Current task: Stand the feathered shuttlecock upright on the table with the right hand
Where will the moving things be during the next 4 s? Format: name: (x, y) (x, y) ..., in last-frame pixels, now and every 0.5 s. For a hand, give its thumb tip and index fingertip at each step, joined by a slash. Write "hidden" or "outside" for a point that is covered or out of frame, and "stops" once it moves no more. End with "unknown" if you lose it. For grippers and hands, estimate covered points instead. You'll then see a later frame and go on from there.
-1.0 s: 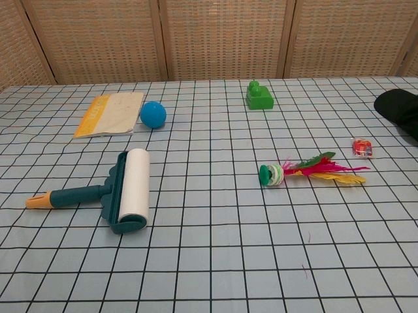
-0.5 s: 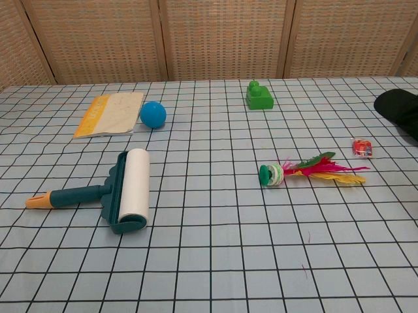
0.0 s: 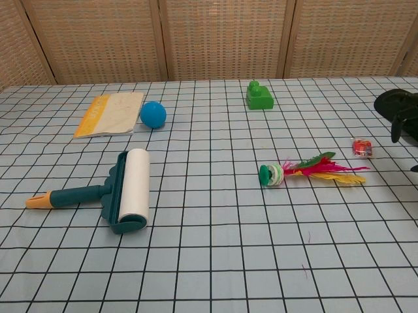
multicoloured feathered shuttlecock: (308, 171) (308, 171) (307, 169) (299, 159) (299, 131) (308, 115) (302, 132) (302, 135) (302, 137)
right five-fingered robot hand: (411, 170)/(394, 142) (368, 173)/(359, 157) (359, 167)/(356, 159) (348, 146)/(348, 142) (325, 102)/(326, 98) (313, 75)/(313, 71) (318, 96)/(308, 76) (320, 119)/(280, 57) (332, 53)/(288, 20)

